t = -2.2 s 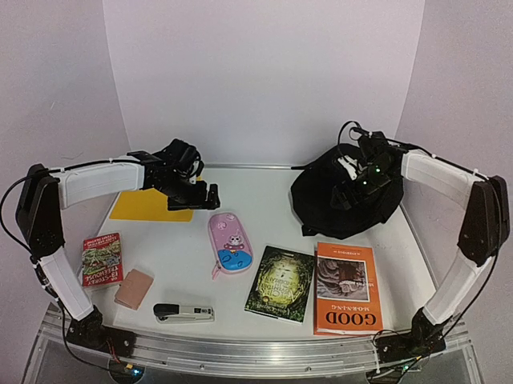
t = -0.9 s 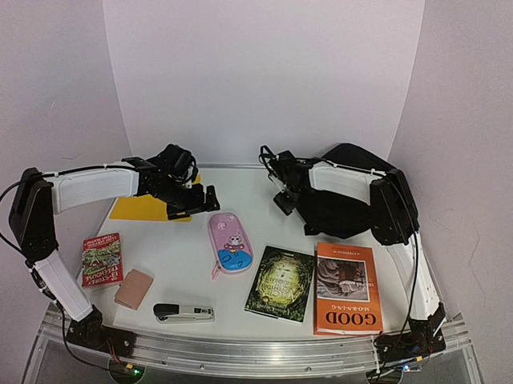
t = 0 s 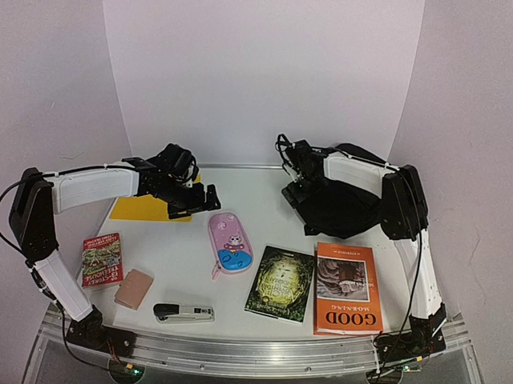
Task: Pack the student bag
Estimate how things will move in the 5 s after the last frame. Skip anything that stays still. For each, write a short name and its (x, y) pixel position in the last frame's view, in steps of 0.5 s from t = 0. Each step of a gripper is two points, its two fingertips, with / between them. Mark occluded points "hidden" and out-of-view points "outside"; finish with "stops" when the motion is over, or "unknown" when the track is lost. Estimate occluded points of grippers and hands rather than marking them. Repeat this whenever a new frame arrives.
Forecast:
black backpack: (349, 193) (350, 190) (341, 180) (328, 202) (326, 226) stops
robot's left gripper: (191, 214)/(219, 207) (190, 216)/(219, 210) (193, 217)/(221, 210) (210, 213)/(235, 205) (238, 207)/(255, 200) (250, 209)/(265, 202) (251, 209)/(265, 202) (250, 210)/(265, 202) (249, 211)/(264, 203) (249, 211)/(264, 203) (260, 208)/(274, 200)
robot's right gripper: (292, 202)/(314, 187) (309, 198)/(309, 198) (317, 159)/(317, 159) (330, 222)/(330, 218) (322, 242)/(330, 219) (290, 225)/(301, 215) (290, 223)/(299, 220) (288, 226)/(297, 224) (292, 230)/(302, 228) (289, 231)/(294, 230) (292, 230)/(292, 230)

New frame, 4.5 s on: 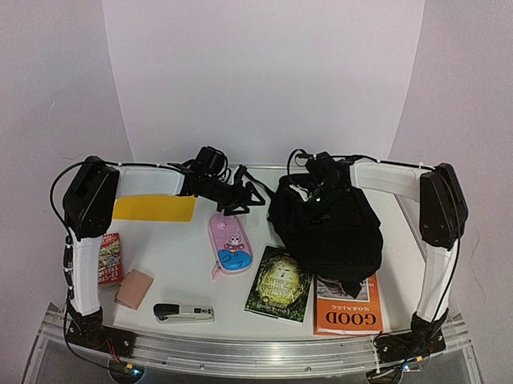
black backpack: (326, 226) (326, 226) (328, 225) (324, 219) (320, 213) (317, 208) (317, 206) (315, 205) (310, 203) stops
robot's left gripper: (249, 211)/(264, 203) (261, 208)/(276, 200) (274, 216)/(285, 209) (282, 205)/(282, 205) (266, 194)/(271, 189) (265, 216)/(280, 204) (279, 213)/(282, 211) (270, 204)/(271, 204) (257, 205)/(272, 196) (268, 212)/(289, 209) (273, 222)/(289, 219)
robot's right gripper: (290, 231)/(294, 231) (292, 229)/(292, 229) (288, 225)/(288, 225) (298, 229)/(298, 229) (306, 235)/(306, 235) (295, 221)/(295, 221) (296, 225)/(296, 225) (330, 229)/(330, 229) (328, 228)/(328, 228) (314, 223)/(314, 223) (310, 222)/(310, 222)

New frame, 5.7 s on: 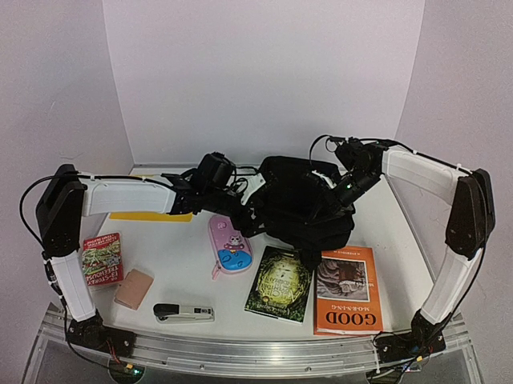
black backpack: (306, 203) (306, 203) (303, 204) (301, 204) (299, 205) (298, 205) (296, 205) (295, 206) (296, 206) (302, 206) (308, 206)
robot's left gripper: (263, 206)/(274, 228) (291, 216)/(293, 233) (286, 228)/(286, 229) (274, 215)/(276, 224) (293, 209)/(298, 241) (308, 226)/(311, 244) (301, 233)/(301, 234) (293, 234)/(293, 235) (291, 228)/(291, 229) (289, 205)/(290, 205) (281, 187)/(282, 189)
robot's right gripper: (310, 222)/(310, 222) (309, 223)/(309, 223) (322, 228)/(322, 228) (339, 223)/(339, 223) (328, 226)/(328, 226) (328, 225)/(328, 225) (339, 221)/(339, 221) (352, 224)/(352, 224) (356, 215)/(356, 215) (373, 202)/(373, 202) (348, 215)/(348, 215)

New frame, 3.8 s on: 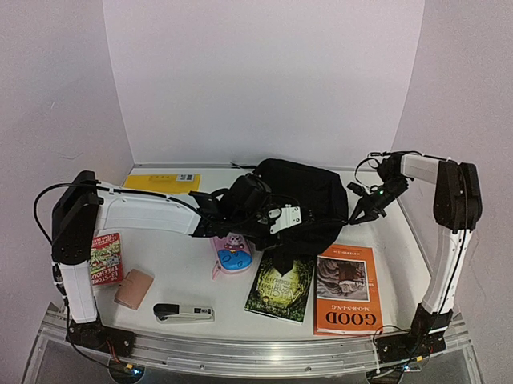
black backpack: (294, 206) (300, 206) (306, 206) (312, 206) (317, 206) (323, 206) (329, 206) (332, 207) (331, 207) (330, 206) (328, 204)
robot's left gripper: (292, 233)/(292, 233) (292, 216)/(292, 217) (283, 193)/(283, 194) (273, 194)/(276, 203) (263, 173)/(279, 191) (189, 171)/(214, 169) (200, 198)/(222, 198) (243, 185)/(262, 178) (254, 202)/(272, 197) (251, 204)/(264, 201) (244, 206)/(262, 202)
robot's right gripper: (352, 223)/(352, 223) (368, 198)/(368, 198) (360, 214)/(360, 214) (348, 220)/(348, 220) (339, 214)/(354, 213) (322, 200)/(338, 199) (314, 198)/(330, 196) (295, 216)/(310, 212) (291, 222)/(305, 217) (292, 224)/(299, 220) (304, 192)/(304, 192)

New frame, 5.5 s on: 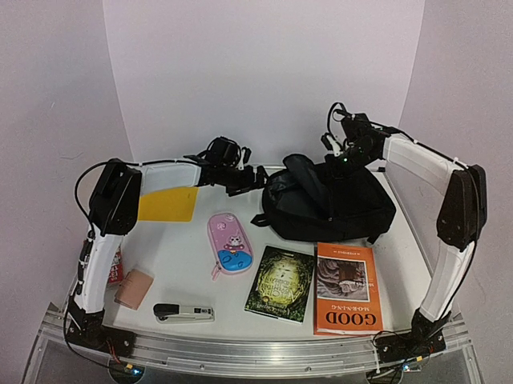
black backpack: (329, 201) (328, 201) (327, 203) (326, 205) (317, 206) (305, 206) (298, 206) stops
robot's left gripper: (249, 190)/(271, 184) (262, 197)/(272, 195) (254, 201)/(254, 201) (256, 204)/(257, 203) (224, 195)/(245, 195) (206, 192)/(229, 195) (234, 193)/(255, 195) (253, 189)/(275, 189) (267, 189)/(287, 187) (271, 193)/(289, 190) (265, 200)/(284, 197)
robot's right gripper: (322, 178)/(322, 178) (326, 177)/(326, 177) (364, 174)/(364, 174) (372, 202)/(372, 202) (361, 205)/(381, 210) (350, 189)/(372, 194) (298, 165)/(319, 168) (291, 180)/(311, 185) (289, 175)/(306, 179) (285, 177)/(300, 180) (291, 178)/(291, 178)

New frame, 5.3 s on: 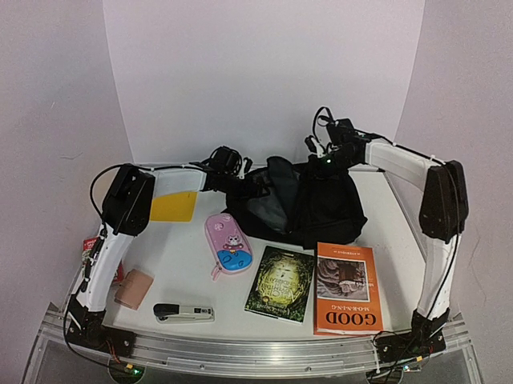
black backpack: (297, 206) (295, 209) (289, 207) (291, 207) (293, 207) (297, 206) (298, 206) (284, 203) (291, 204) (300, 204) (308, 205)
robot's left gripper: (247, 198)/(268, 194) (241, 198)/(261, 191) (236, 190)/(259, 188) (216, 179)/(241, 177) (210, 189)/(231, 187) (222, 204)/(231, 202) (213, 198)/(233, 196) (195, 190)/(218, 195) (217, 197)/(231, 197) (242, 191)/(260, 191) (194, 154)/(218, 156)
robot's right gripper: (303, 179)/(303, 179) (342, 209)/(342, 209) (331, 212)/(349, 214) (335, 185)/(358, 188) (316, 177)/(338, 179) (335, 198)/(335, 198) (343, 206)/(347, 206) (338, 199)/(358, 200) (335, 191)/(356, 194) (334, 175)/(354, 180) (334, 177)/(353, 183)

